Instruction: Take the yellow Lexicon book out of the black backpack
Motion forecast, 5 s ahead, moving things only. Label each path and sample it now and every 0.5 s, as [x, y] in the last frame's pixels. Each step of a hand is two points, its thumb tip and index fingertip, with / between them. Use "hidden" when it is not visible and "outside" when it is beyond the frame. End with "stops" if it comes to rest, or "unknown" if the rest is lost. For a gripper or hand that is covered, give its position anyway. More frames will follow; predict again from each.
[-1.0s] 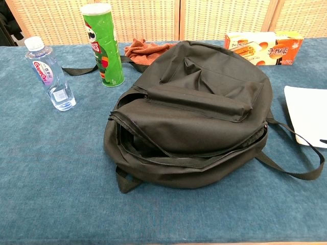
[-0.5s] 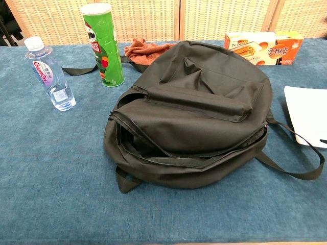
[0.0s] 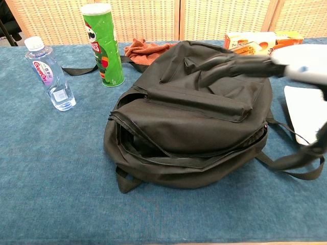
black backpack: [189, 117] [189, 117] [189, 117] [189, 117] [188, 114] [184, 105] [182, 101] [178, 98] [177, 101] [178, 103] [178, 100]
yellow Lexicon book: hidden hidden hidden [201, 103] [201, 103] [201, 103] [200, 104] [197, 106] [196, 109] [195, 110] [196, 107]
left robot hand: outside outside outside outside outside [38, 153]/[84, 72] [111, 155]/[157, 83] [133, 153]/[172, 90] [162, 156]/[194, 98] [181, 160]/[207, 100] [192, 150]/[205, 93]
right robot hand: [270, 166]/[199, 84] [209, 154]/[152, 93] [189, 149]/[142, 98] [185, 119]/[156, 93] [179, 90]/[157, 63] [173, 62]/[157, 33] [169, 51]/[154, 20] [165, 28]/[163, 4] [165, 33]/[156, 8] [162, 39]/[156, 15] [165, 34]/[157, 9]

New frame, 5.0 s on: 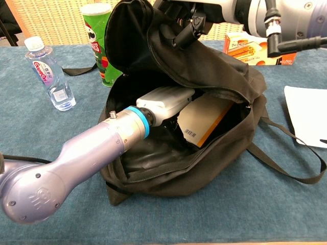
black backpack: [178, 100] [178, 96] [178, 95] [178, 95] [178, 95] [179, 96] [180, 100] [182, 109] [182, 115] [183, 117] [183, 120]
yellow Lexicon book: [196, 107] [193, 103] [191, 98] [188, 90] [185, 86] [178, 86] [163, 81] [137, 60] [72, 53] [2, 82] [2, 89]
left robot hand: [192, 150]/[205, 93] [193, 144]/[214, 93] [193, 134]/[211, 90] [190, 113]/[205, 84] [185, 93]/[198, 78] [176, 82]/[185, 69] [149, 61]/[165, 53] [125, 37]/[155, 39] outside outside outside
right robot hand: [165, 34]/[157, 9] [166, 29]/[162, 6] [172, 25]/[170, 3] [176, 23]/[176, 3] [178, 22]/[179, 2] [189, 21]/[192, 2] [208, 31]/[208, 9] [220, 51]/[216, 25] [225, 64]/[222, 37] [223, 76]/[216, 46] [227, 88]/[205, 40]

